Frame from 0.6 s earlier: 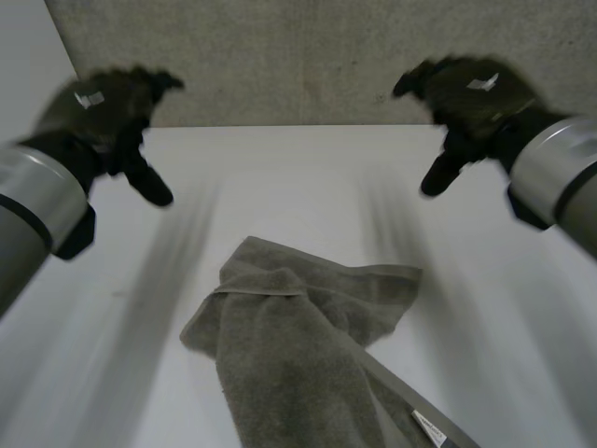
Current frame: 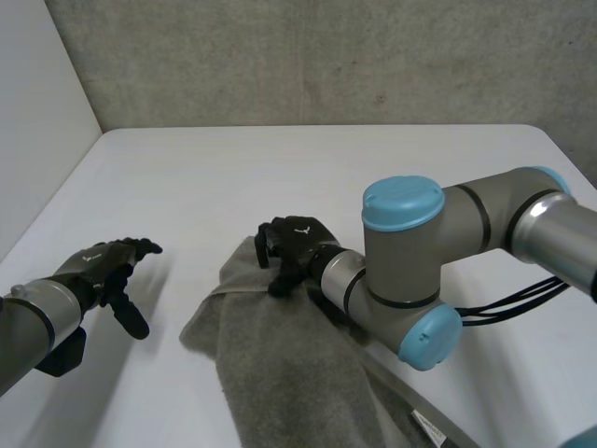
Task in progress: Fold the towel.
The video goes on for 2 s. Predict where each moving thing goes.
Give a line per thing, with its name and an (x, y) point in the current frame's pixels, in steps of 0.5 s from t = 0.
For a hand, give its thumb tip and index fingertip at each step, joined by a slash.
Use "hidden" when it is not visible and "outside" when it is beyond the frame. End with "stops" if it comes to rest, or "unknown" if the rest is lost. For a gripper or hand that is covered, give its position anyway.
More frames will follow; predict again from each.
gray towel: (309, 353) (322, 331) (333, 275) (321, 175) (289, 146)
left robot hand: (143, 333)/(160, 250) (197, 315)/(222, 235) (228, 217)/(246, 167) (198, 137)/(208, 106) (182, 199)/(198, 168)
right robot hand: (274, 290)/(264, 264) (329, 223)/(313, 201) (381, 147)/(369, 124) (416, 107)/(402, 83) (401, 181)/(382, 157)

